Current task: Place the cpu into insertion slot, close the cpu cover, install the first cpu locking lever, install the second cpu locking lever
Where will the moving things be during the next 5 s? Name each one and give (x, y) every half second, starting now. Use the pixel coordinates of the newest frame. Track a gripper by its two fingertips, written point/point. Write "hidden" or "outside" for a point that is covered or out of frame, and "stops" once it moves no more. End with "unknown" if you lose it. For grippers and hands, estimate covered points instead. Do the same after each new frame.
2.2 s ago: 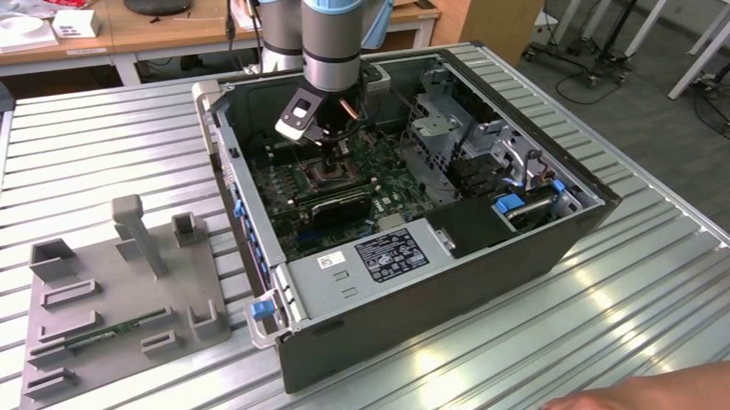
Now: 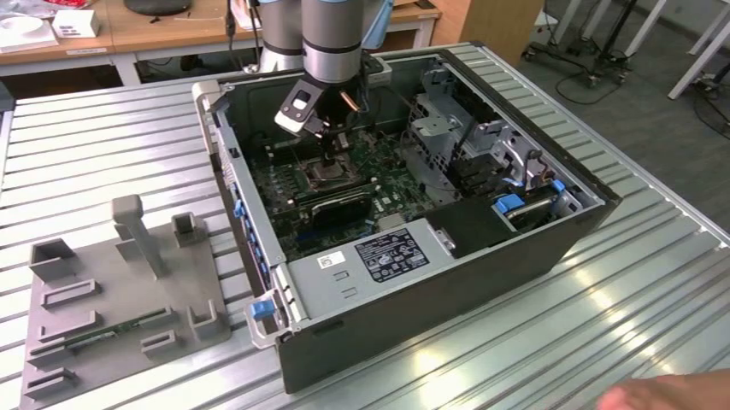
gripper: (332, 169)/(332, 168) (332, 168)/(332, 168) (332, 168)/(332, 168) (332, 168)/(332, 168) (332, 166)/(332, 166) (332, 163)/(332, 163) (332, 159)/(332, 159) (332, 156)/(332, 155) (332, 153)/(332, 152) (333, 150)/(332, 150) (333, 147)/(333, 147)

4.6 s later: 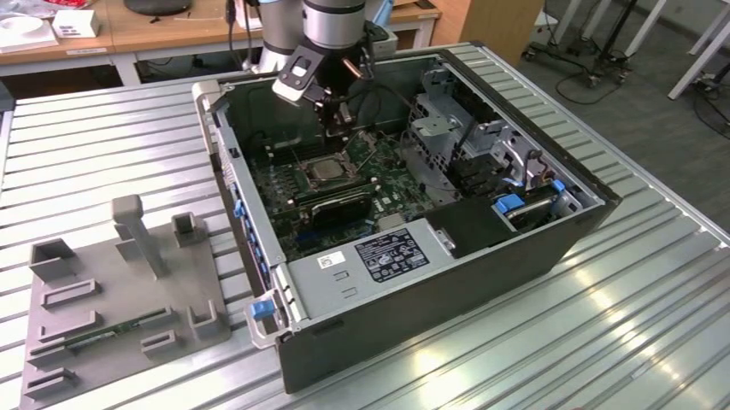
gripper: (333, 149)/(332, 149) (333, 147)/(333, 146) (333, 146)/(333, 146) (333, 146)/(333, 146) (337, 145)/(337, 145) (340, 144)/(340, 144) (345, 143)/(344, 143) (349, 142)/(349, 142) (354, 141)/(354, 141) (360, 140)/(359, 139) (365, 138)/(365, 138)

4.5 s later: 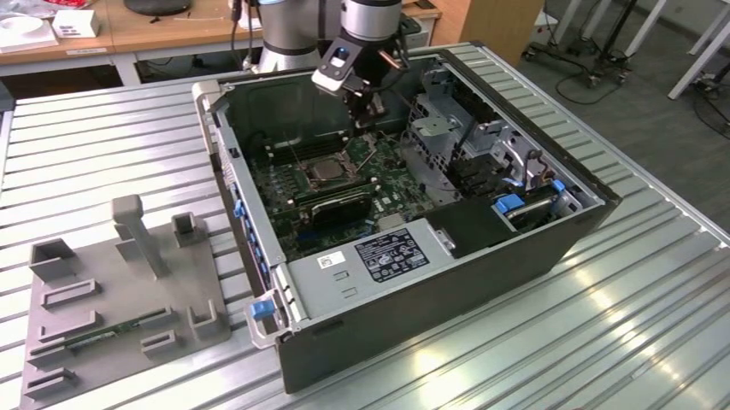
gripper: (360, 140)/(359, 139) (365, 138)/(365, 138) (371, 137)/(371, 137) (377, 135)/(376, 135) (382, 134)/(382, 134) (383, 134)/(383, 133) (383, 134)/(383, 134) (383, 137)/(383, 137) (382, 140)/(382, 139) stops

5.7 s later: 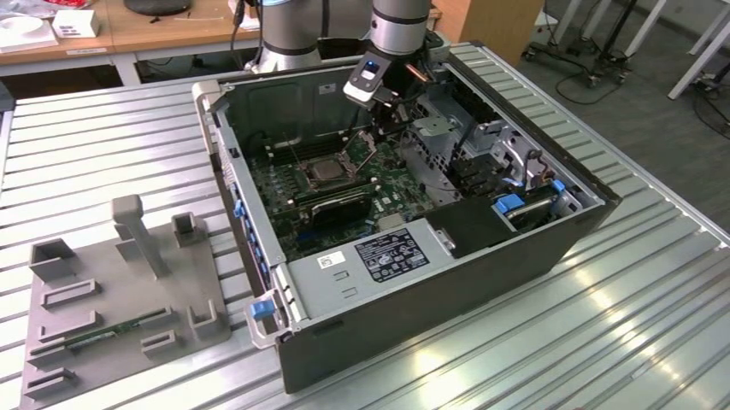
metal cpu socket cover: (359, 151) (359, 151) (358, 151) (354, 150) (351, 149) (348, 148) (342, 152) (332, 165) (327, 170) stops
gripper: (382, 144)/(382, 144) (381, 145)/(381, 145) (378, 146)/(378, 146) (372, 147)/(372, 147) (366, 149)/(366, 149) (360, 150)/(360, 150) (354, 152)/(354, 152) (350, 154)/(349, 154) stops

